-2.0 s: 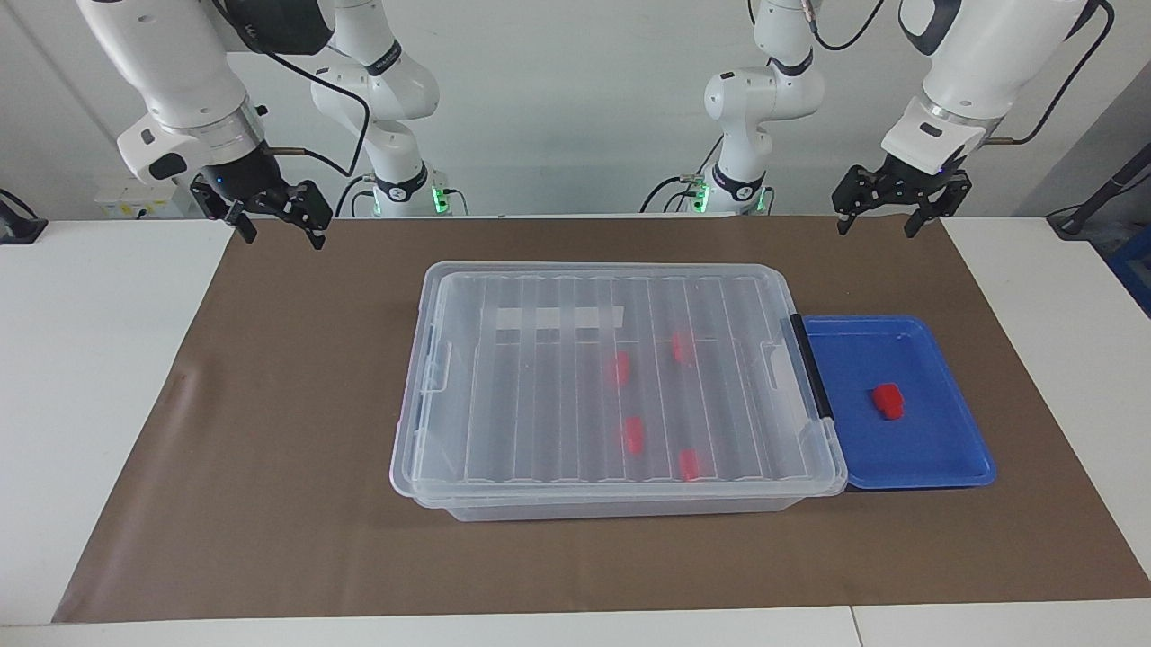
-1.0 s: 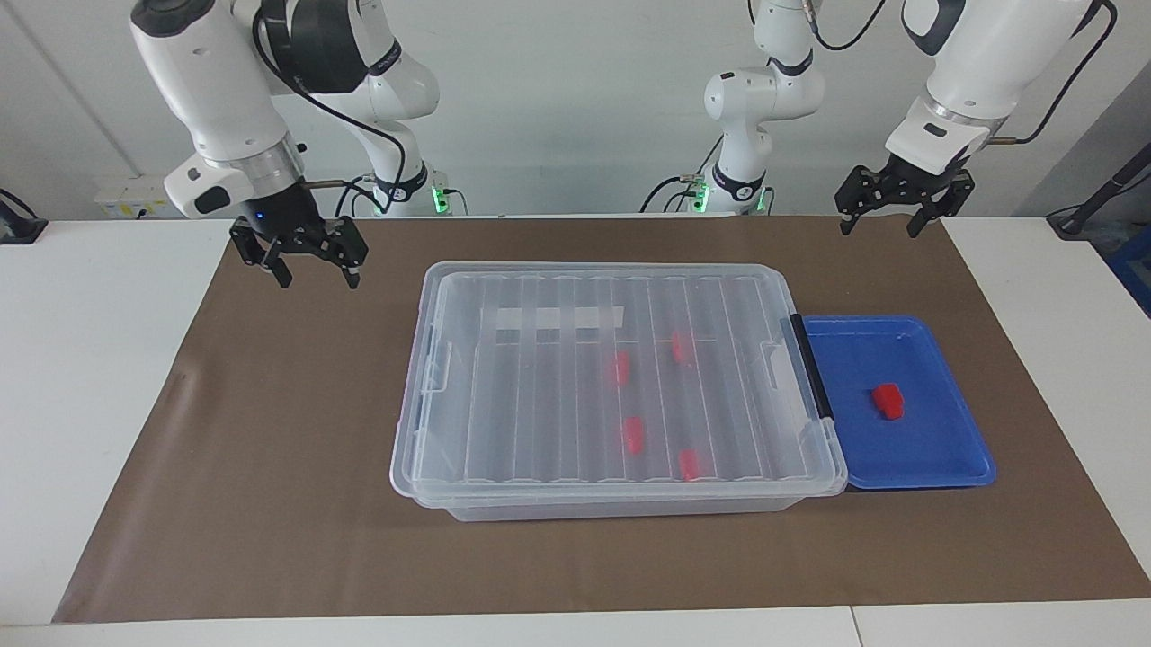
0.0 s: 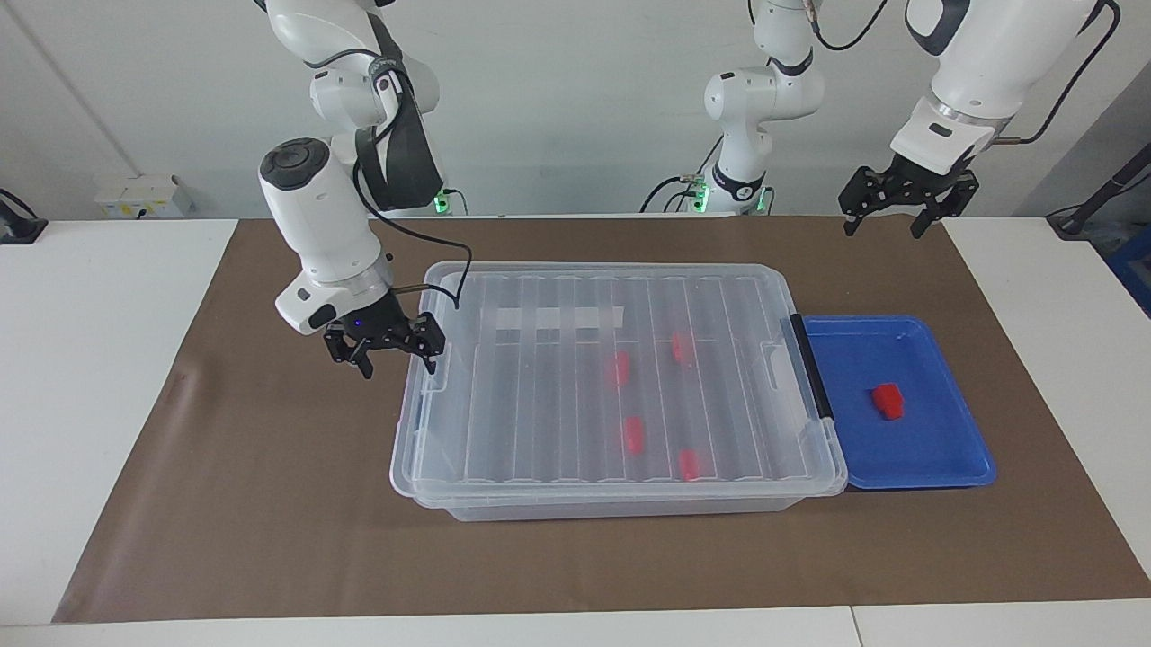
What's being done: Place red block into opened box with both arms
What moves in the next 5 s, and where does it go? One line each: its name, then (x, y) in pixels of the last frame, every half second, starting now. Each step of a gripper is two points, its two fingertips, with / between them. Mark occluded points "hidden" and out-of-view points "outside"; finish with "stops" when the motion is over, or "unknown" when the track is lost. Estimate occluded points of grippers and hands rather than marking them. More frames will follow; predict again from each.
clear plastic lid: (615, 377) (594, 377) (564, 377) (545, 377) (532, 377) (520, 377) (512, 377) (498, 377) (485, 377) (475, 377) (468, 377)
red block: (887, 401) (887, 401) (887, 401) (887, 401) (887, 401) (887, 401) (887, 401) (887, 401) (887, 401) (896, 397) (902, 367)
robot's left gripper: (858, 232)/(920, 233) (880, 274)/(940, 272) (890, 318)/(947, 316) (884, 361)/(934, 357) (868, 376)/(914, 372) (861, 383)/(907, 379) (867, 387)/(914, 384) (866, 398)/(912, 395) (870, 404)/(902, 402) (880, 406)/(897, 405) (913, 357)/(932, 356)
robot's right gripper: (370, 376)/(427, 373) (345, 383)/(405, 381) (314, 382)/(376, 383) (291, 374)/(354, 373) (281, 369)/(346, 368) (264, 365)/(329, 364) (256, 365)/(321, 364) (243, 363)/(309, 362) (234, 360)/(300, 359) (223, 355)/(290, 355) (207, 350)/(275, 350)

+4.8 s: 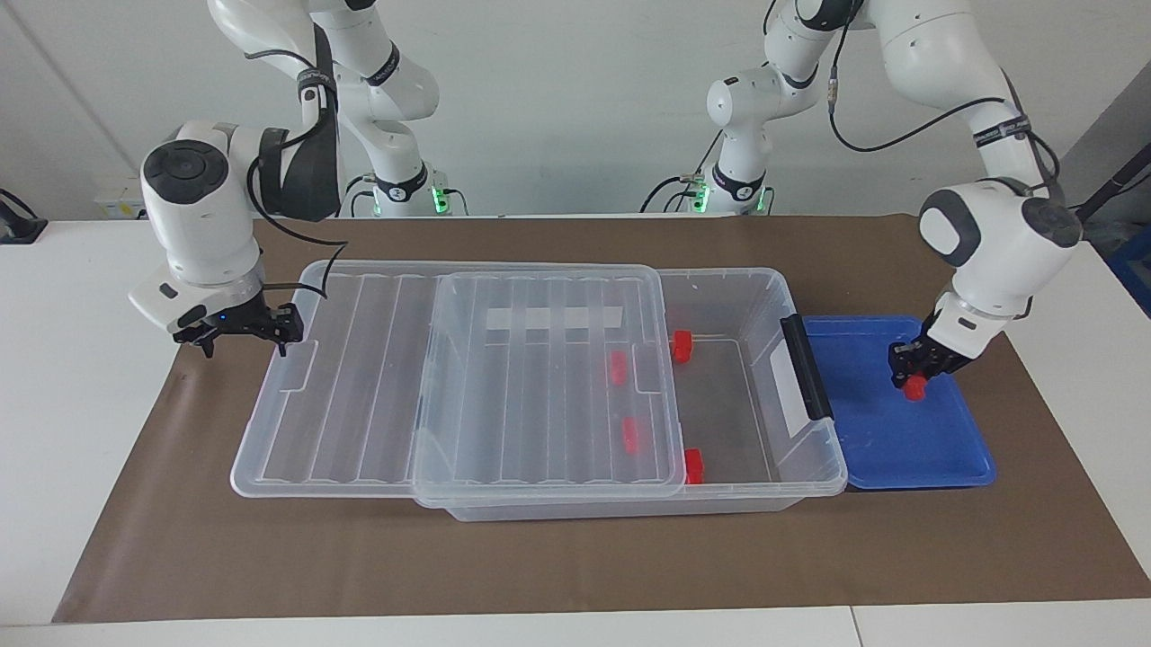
red block: (914, 383) (881, 337) (822, 329) (760, 345) (736, 368) (726, 393) (721, 404) stops
robot's left gripper: (899, 385)/(917, 384) (889, 320)/(908, 318) (802, 324)/(818, 317) (745, 348)/(761, 341) (724, 370)/(740, 364) (713, 400)/(730, 396) (709, 409)/(725, 405) (710, 413)/(726, 409) (701, 413)/(744, 398) (716, 387)/(762, 369) (744, 359)/(787, 336)
robot's right gripper: (212, 352)/(280, 351) (205, 348)/(274, 348) (204, 309)/(274, 309) (216, 263)/(280, 272) (228, 259)/(290, 268) (241, 257)/(304, 265) (239, 257)/(302, 264) (240, 251)/(303, 258) stops

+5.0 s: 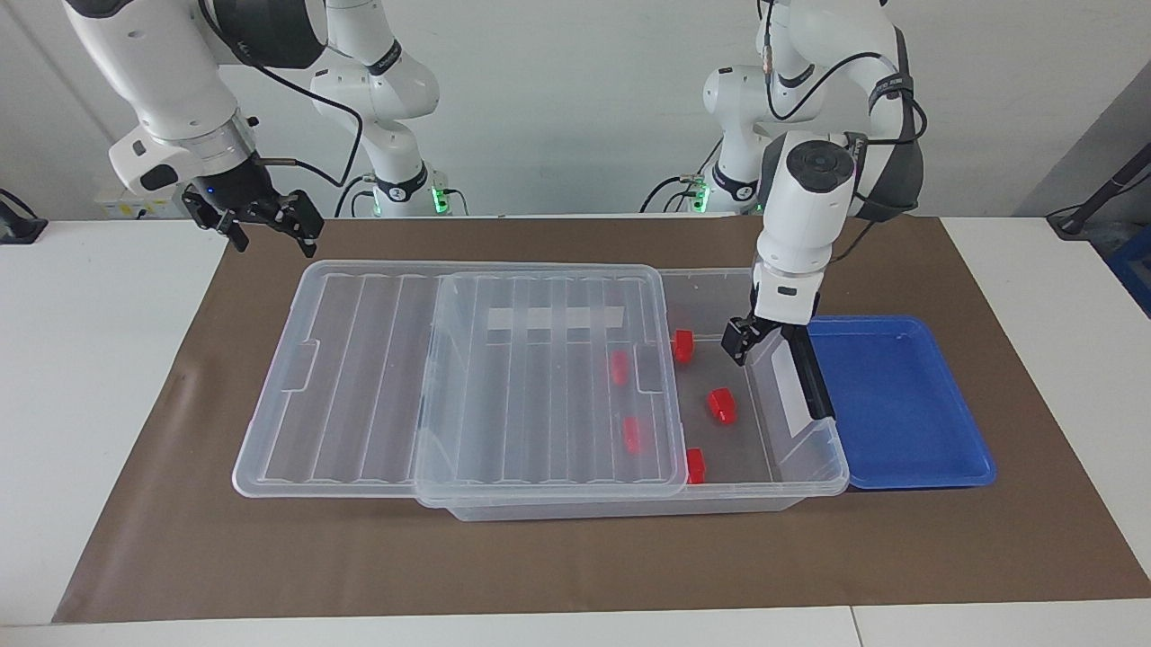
clear plastic lid: (468, 377) (468, 377) (468, 377) (468, 377) (468, 377) (468, 377) (483, 377) (523, 377) (567, 377) (594, 377) (603, 377)
robot's left gripper: (742, 361)/(786, 338) (797, 320)/(844, 298) (877, 272)/(934, 260) (876, 265)/(935, 257) (875, 264)/(935, 257) (875, 263)/(936, 258) (880, 263)/(941, 258) stops
robot's right gripper: (245, 246)/(309, 252) (245, 246)/(309, 252) (245, 246)/(309, 252) (253, 254)/(304, 257) (241, 314)/(242, 314) (242, 381)/(243, 381) (274, 394)/(275, 394) (321, 397)/(322, 396) (366, 393)/(366, 393) (390, 390)/(391, 390) (398, 388)/(398, 388)

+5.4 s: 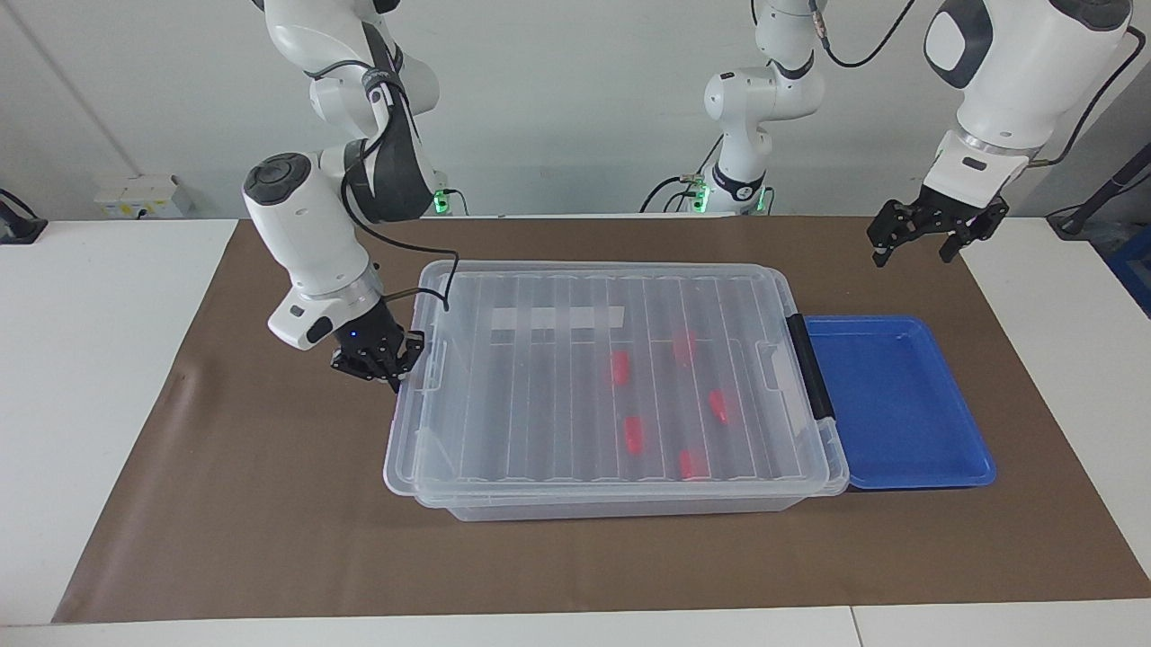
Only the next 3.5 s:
robot's right gripper: (400, 388)/(400, 388) (407, 387)/(408, 386) (376, 381)/(393, 378) (283, 307)/(346, 310) (222, 238)/(285, 247) (223, 235)/(288, 240) stops

